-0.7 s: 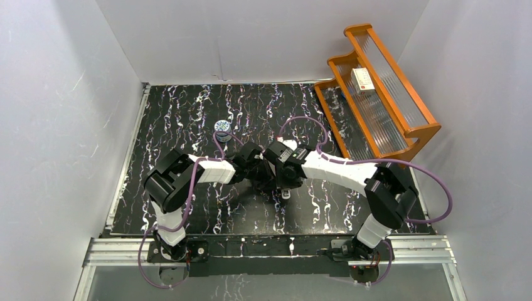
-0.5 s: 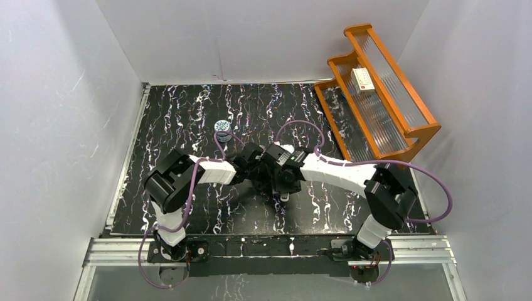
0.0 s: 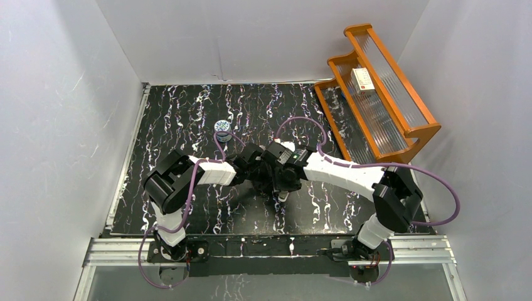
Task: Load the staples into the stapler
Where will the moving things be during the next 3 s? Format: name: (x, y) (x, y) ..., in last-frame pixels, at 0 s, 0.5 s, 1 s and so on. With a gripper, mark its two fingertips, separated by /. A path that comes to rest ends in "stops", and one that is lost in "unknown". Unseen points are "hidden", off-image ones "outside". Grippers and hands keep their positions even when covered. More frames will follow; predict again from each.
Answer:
beige stapler: (286, 187) (285, 187) (286, 187) (287, 186) (284, 184) (279, 173) (278, 173)
robot's left gripper: (281, 188)/(283, 187) (277, 188)/(278, 187) (266, 183)/(268, 182) (252, 179)/(258, 177) (232, 177)/(248, 172) (221, 173)/(243, 170) (202, 143)/(227, 142)
robot's right gripper: (279, 191)/(288, 190) (282, 196)/(287, 196) (278, 187)/(292, 186) (279, 179)/(296, 180) (281, 179)/(288, 180) (270, 167)/(283, 165) (292, 145)/(311, 141)

